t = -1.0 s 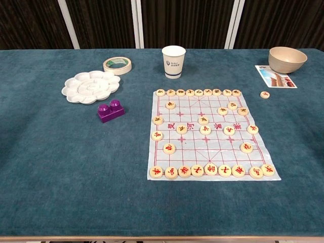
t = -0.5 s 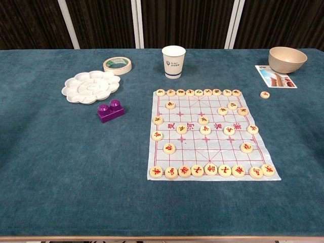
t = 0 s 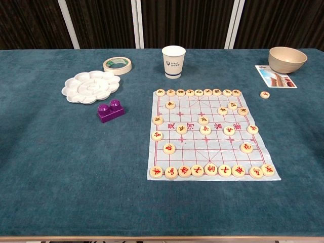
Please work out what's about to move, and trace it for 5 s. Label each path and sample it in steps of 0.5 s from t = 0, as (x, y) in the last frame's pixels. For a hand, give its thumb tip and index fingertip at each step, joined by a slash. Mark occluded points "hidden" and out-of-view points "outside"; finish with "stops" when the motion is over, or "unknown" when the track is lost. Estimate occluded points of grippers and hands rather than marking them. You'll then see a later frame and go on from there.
right robot hand: outside outside outside (270, 108)/(257, 90) (258, 119)/(249, 103) (259, 125)/(251, 110) (258, 130)/(250, 116) (257, 133)/(250, 120) (256, 135)/(250, 123) stops

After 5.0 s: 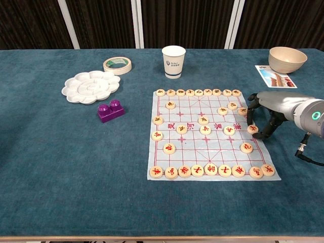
round xiangqi piece with red character: (253, 130) (254, 130) (253, 124) (250, 117) (250, 118) (248, 120) stops
right robot hand: (254, 136)/(250, 125) (254, 136)/(251, 125) (254, 130)/(251, 119) (251, 122)/(247, 112) (250, 124)/(247, 114) (248, 125)/(245, 115) (248, 125)/(245, 116) (248, 125)/(244, 116) (248, 125)/(244, 115) (249, 119)/(242, 107) (273, 86)/(262, 63)

